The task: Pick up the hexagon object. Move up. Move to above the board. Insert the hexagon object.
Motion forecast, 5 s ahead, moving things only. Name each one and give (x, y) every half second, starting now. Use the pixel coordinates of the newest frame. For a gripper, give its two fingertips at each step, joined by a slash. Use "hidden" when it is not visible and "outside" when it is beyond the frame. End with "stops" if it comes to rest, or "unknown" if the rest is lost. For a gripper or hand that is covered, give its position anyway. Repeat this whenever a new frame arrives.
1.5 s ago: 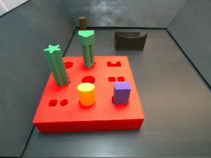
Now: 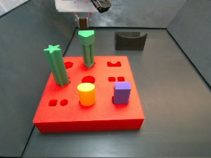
brown hexagon peg: (83, 28) (83, 27) (84, 25) (83, 20) (81, 11) (79, 4) (78, 0) hidden hidden hidden hidden
gripper: (90, 27)/(79, 28) (88, 26)/(79, 26) (89, 25)/(80, 25) (88, 18)/(80, 18) (87, 9)/(78, 9) outside outside outside outside outside outside

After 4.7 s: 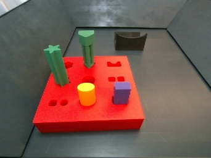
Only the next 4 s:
brown hexagon peg: hidden hidden hidden hidden (53, 28) (57, 38) (61, 48) (64, 50) (69, 55)
gripper: outside outside outside (69, 4)/(53, 3) (62, 30)/(47, 30) (68, 41)/(55, 41) (69, 47)/(56, 47) (71, 48)/(58, 48) (77, 54)/(64, 54)

